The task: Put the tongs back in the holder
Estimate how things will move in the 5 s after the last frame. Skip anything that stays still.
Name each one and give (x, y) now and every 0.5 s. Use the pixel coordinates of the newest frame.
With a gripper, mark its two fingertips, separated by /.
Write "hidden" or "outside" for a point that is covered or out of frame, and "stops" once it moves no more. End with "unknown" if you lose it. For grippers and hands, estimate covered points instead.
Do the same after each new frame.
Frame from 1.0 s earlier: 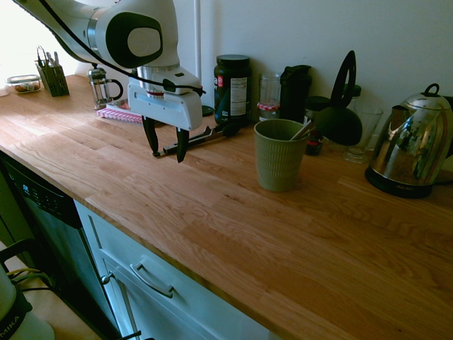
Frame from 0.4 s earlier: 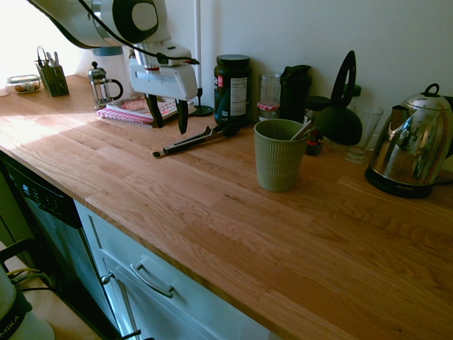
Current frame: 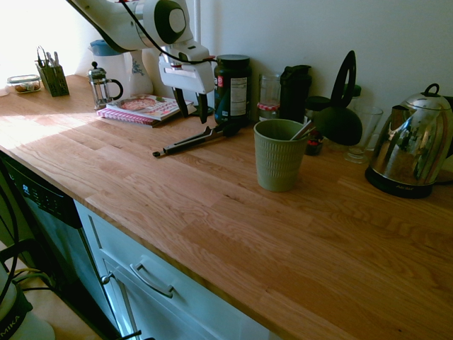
black and steel tongs: (201, 137) (201, 137) (201, 137) (202, 137) (203, 136) (210, 120) (229, 72) (249, 24) (276, 29) (287, 55) (291, 81)
robot gripper: (186, 118)/(204, 123) (194, 119)/(211, 127) (196, 127)/(213, 134) (201, 129)/(214, 134) (206, 131)/(214, 134) (209, 132)/(214, 134) outside outside (274, 13)/(280, 15) (276, 43)/(282, 44) (278, 70)/(284, 71)

